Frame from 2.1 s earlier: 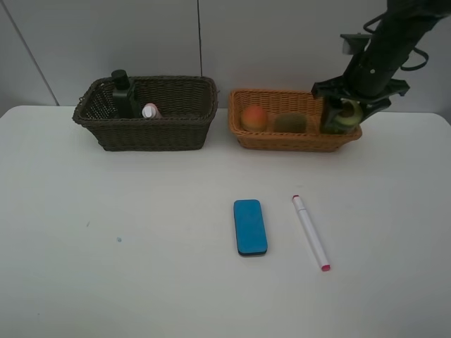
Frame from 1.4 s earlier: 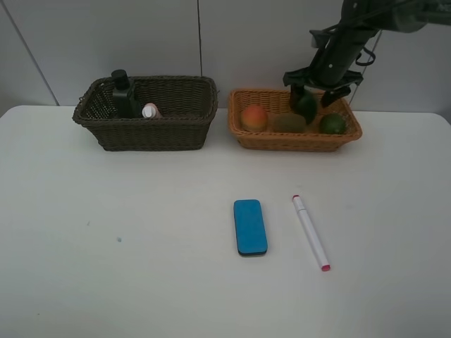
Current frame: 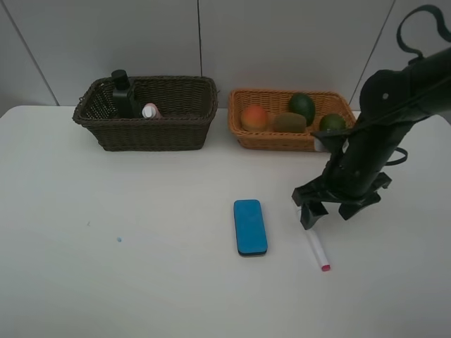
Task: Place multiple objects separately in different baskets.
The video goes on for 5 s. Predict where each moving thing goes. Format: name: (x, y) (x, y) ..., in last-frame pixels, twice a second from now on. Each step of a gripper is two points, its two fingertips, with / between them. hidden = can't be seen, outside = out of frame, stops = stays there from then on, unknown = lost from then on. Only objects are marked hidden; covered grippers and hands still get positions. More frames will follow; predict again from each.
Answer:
white marker with pink ends: (311, 233) (311, 233) (296, 189) (280, 144) (256, 94) (202, 45) (175, 58) (166, 100) (160, 111) stops
black robot gripper: (307, 229)/(345, 219) (290, 235)/(327, 224) (279, 189)/(307, 181) (268, 142)/(288, 136) (249, 91)/(261, 89) (198, 49)/(208, 50) (172, 57)/(187, 59) (178, 80)/(209, 80) (211, 123)/(250, 116) (236, 190)/(280, 179) (233, 222)/(279, 218)

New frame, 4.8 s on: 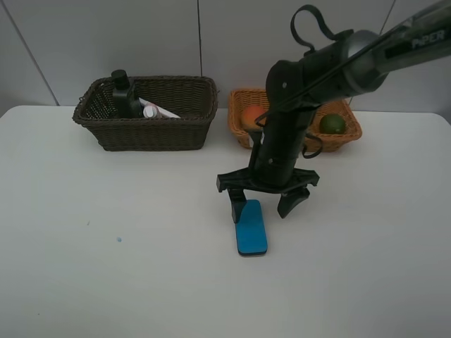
blue whiteboard eraser: (250, 227) (250, 227) (250, 227) (254, 201) (218, 114) (184, 62) (173, 69) (174, 93) (174, 113) stops
black robot gripper: (236, 223)/(283, 218) (227, 221)/(272, 218) (232, 222)/(268, 218) (235, 195)/(269, 190) (201, 103)/(232, 100) (171, 51)/(199, 50) (178, 58)/(203, 61) (258, 69)/(292, 69) (336, 83)/(380, 81) (395, 113)/(449, 111) outside

